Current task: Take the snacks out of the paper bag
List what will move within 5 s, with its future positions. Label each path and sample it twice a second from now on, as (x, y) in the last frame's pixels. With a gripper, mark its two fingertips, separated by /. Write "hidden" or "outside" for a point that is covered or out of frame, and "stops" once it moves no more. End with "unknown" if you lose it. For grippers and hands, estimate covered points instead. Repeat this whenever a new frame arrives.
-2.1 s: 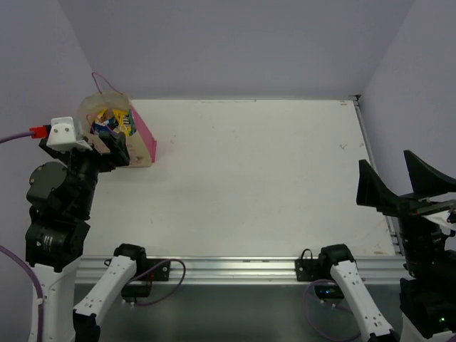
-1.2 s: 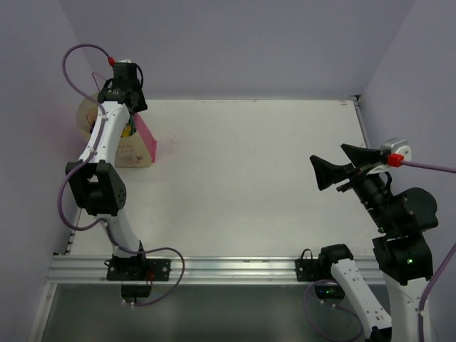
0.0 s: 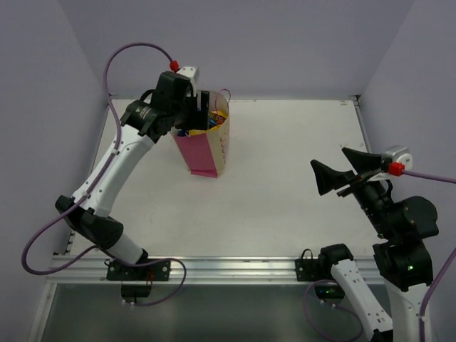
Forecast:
pink and tan paper bag: (203, 133) (203, 133) (203, 133) (202, 132) (200, 141) (202, 145) (206, 148) stops
small light blue snack packet: (211, 120) (207, 118) (207, 118) (207, 117) (213, 135) (218, 135) (223, 138) (224, 139) (242, 138) (279, 139) (271, 163)
yellow candy packet: (219, 118) (219, 118) (219, 118) (220, 118) (222, 142) hidden hidden hidden (224, 142) (227, 142) (228, 144)
yellow M&M's packet: (203, 130) (203, 130) (203, 130) (202, 128) (206, 146) (210, 148) (215, 152) stops
blue and white snack bag: (192, 120) (192, 120) (192, 119) (192, 117) (200, 125) (206, 130) (209, 133) (209, 134) (209, 132) (209, 132) (212, 134)
robot's left gripper: (186, 120)/(209, 122) (163, 121)/(181, 119) (174, 116)/(174, 116) (172, 111)/(172, 111) (189, 110)/(189, 110) (200, 123)/(200, 123) (203, 126)/(203, 126) (202, 126)/(202, 126) (201, 126)/(201, 126) (205, 129)/(205, 129) (207, 130)/(207, 130)
robot's right gripper: (313, 158)/(343, 146) (315, 160)/(345, 148) (307, 166)/(335, 150) (270, 152)/(288, 133) (213, 122)/(235, 113) (214, 149)/(231, 143) (212, 149)/(226, 143) (224, 145)/(224, 144) (246, 143)/(247, 143) (273, 144)/(287, 143) (232, 147)/(245, 137)

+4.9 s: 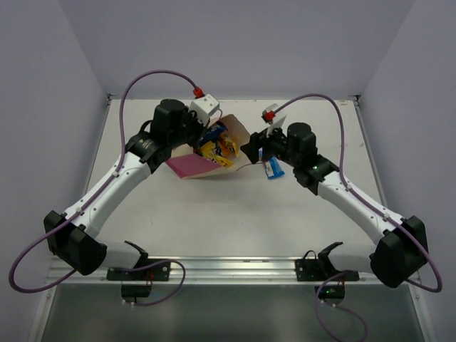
yellow candy packet: (228, 144) (228, 145) (229, 143) (274, 115) (290, 141) stops
yellow M&M's packet: (216, 155) (217, 156) (216, 154) (214, 151) (215, 154) (215, 154) (213, 157) (213, 159) (251, 144) (297, 138) (311, 143)
robot's right gripper: (242, 147)/(256, 138) (226, 157)/(237, 147) (234, 146)/(235, 146) (285, 123)/(286, 122) (289, 131)/(298, 133) (231, 137)/(244, 130) (201, 164)/(214, 158) (208, 156)/(209, 156) (239, 147)/(240, 147) (314, 127)/(314, 127) (279, 125)/(297, 125)

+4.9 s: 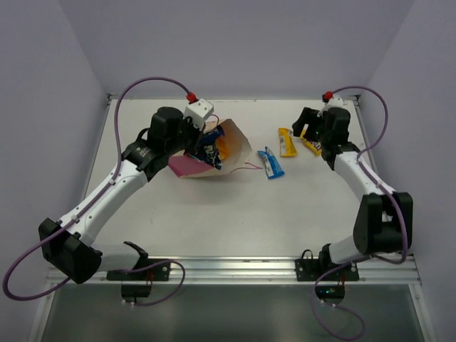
pink and tan paper bag: (211, 150) (210, 150) (208, 152) (207, 149) (207, 148) (208, 151) (206, 152) (204, 152) (203, 151) (202, 148) (202, 146)
blue and white snack bag: (210, 137) (210, 137) (212, 136) (225, 135) (260, 109) (250, 125) (251, 134) stops
dark blue potato chip bag: (207, 155) (207, 155) (206, 155) (201, 151) (202, 150) (203, 153) (203, 154) (202, 150) (204, 150) (230, 138) (278, 156)
orange snack bag: (218, 148) (219, 149) (219, 150) (214, 143) (211, 142) (211, 145) (212, 145) (212, 143) (211, 143) (207, 142) (204, 141)
robot's left gripper: (203, 135)/(203, 135) (202, 134)/(202, 134) (200, 134)/(200, 134) (195, 133)/(195, 133) (194, 136)/(194, 136) (196, 137)/(196, 137) (197, 138)/(197, 138) (197, 137)/(197, 137) (196, 137)/(196, 137) (192, 134)/(192, 134) (186, 132)/(186, 132)
robot's right gripper: (292, 125)/(310, 128) (213, 138)/(231, 138) (209, 133)/(215, 135) (239, 130)/(239, 130) (281, 98)/(281, 98) (253, 112)/(267, 115) (228, 136)/(244, 122) (202, 153)/(215, 142) (199, 142)/(201, 141) (217, 134)/(217, 134) (303, 127)/(304, 127)

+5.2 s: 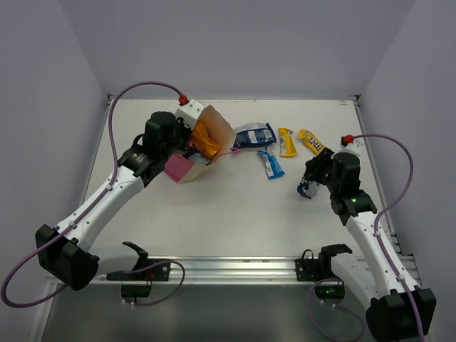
pink and tan paper bag: (202, 145) (201, 146) (199, 150) (196, 154) (196, 157) (195, 159) (196, 161) (197, 163) (199, 159) (196, 157) (191, 156)
dark blue potato chip bag: (310, 184) (318, 196) (318, 214) stops
purple snack pouch: (196, 154) (197, 157) (196, 159) (192, 161) (191, 164) (189, 167) (189, 170) (189, 170) hidden hidden (207, 160)
teal Fox's candy bag: hidden hidden (193, 165) (184, 171) (183, 173) (182, 176) (184, 178) (185, 180) (182, 175) (181, 174) (178, 172)
orange snack bag: (204, 140) (205, 142) (205, 144) (204, 145) (205, 148) (205, 151) (203, 154) (200, 155) (198, 152) stops
robot's left gripper: (187, 129)/(187, 129) (194, 131)/(194, 131) (195, 131)/(195, 131) (192, 134)/(192, 134) (191, 143)/(191, 143) (192, 147)/(192, 147) (191, 150)/(191, 150) (192, 152)/(192, 152) (191, 150)/(191, 150) (189, 149)/(189, 149) (185, 145)/(185, 145)
robot's right gripper: (307, 162)/(315, 166) (266, 135)/(285, 132) (204, 165)/(218, 154) (185, 185)/(199, 174) (186, 185)/(198, 176) (182, 208)/(193, 195) (190, 185)/(203, 172) (191, 177)/(204, 171) (184, 166)/(194, 161) (186, 161)/(186, 161) (197, 158)/(197, 158)

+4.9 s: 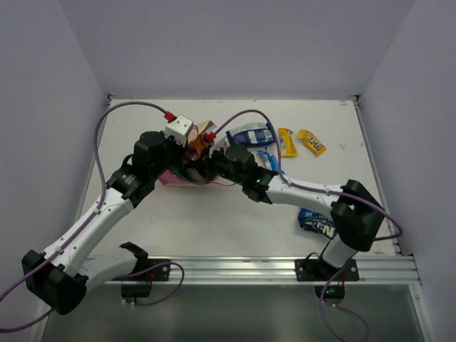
purple snack pouch: (192, 164) (245, 151) (253, 188) (259, 218) stops
teal Fox's candy bag: (180, 173) (175, 170) (176, 171) (181, 175) (180, 172) hidden (171, 182) (178, 179) (189, 170) (253, 132) (311, 143)
orange snack bag: (197, 150) (192, 152) (193, 151) (197, 155) (196, 154) (194, 153) (192, 152) (190, 153) (190, 154) (189, 157) (190, 159)
robot's left gripper: (187, 146)/(187, 146) (184, 143)/(184, 143) (184, 141)/(184, 141) (192, 143)/(192, 143) (192, 144)/(192, 144) (181, 144)/(181, 144) (177, 145)/(177, 145) (180, 149)/(180, 149) (181, 152)/(181, 152) (179, 150)/(179, 150) (184, 149)/(184, 149)
robot's right gripper: (191, 163)/(192, 163) (257, 146)/(257, 145) (253, 181)/(253, 181) (246, 168)/(260, 161) (185, 175)/(195, 162) (160, 185)/(171, 171) (164, 177)/(166, 176) (182, 171)/(182, 171) (190, 170)/(190, 170) (257, 120)/(258, 120) (317, 138)/(318, 138)

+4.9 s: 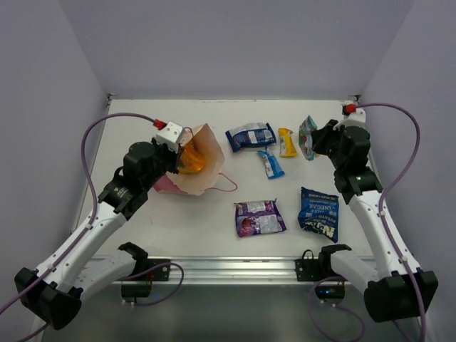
pink and tan paper bag: (190, 162) (191, 167) (190, 168) (186, 170) (187, 170) (185, 168) (183, 173) (181, 168) (180, 165) (190, 171) (195, 177)
teal Fox's candy bag: (308, 138) (330, 178) stops
orange snack bag: (190, 159) (192, 162) (191, 162) (189, 162) (188, 163) (188, 162) (184, 164) (190, 167) (221, 130) (294, 85) (316, 116)
robot's left gripper: (183, 148)/(183, 148) (190, 153)/(190, 153) (189, 152)/(189, 152) (187, 152)/(187, 152) (185, 152)/(185, 152) (184, 151)/(184, 151) (182, 151)/(182, 151) (179, 151)/(179, 151) (177, 148)/(177, 148) (182, 152)/(182, 152) (192, 171)/(192, 171)
robot's right gripper: (314, 132)/(315, 132) (310, 145)/(329, 152) (205, 166)/(220, 152) (191, 167)/(205, 154) (196, 151)/(213, 136) (184, 176)/(198, 162) (176, 161)/(181, 157) (188, 167)/(189, 166) (218, 129)/(218, 128) (299, 72)/(300, 72) (322, 97)/(324, 97)

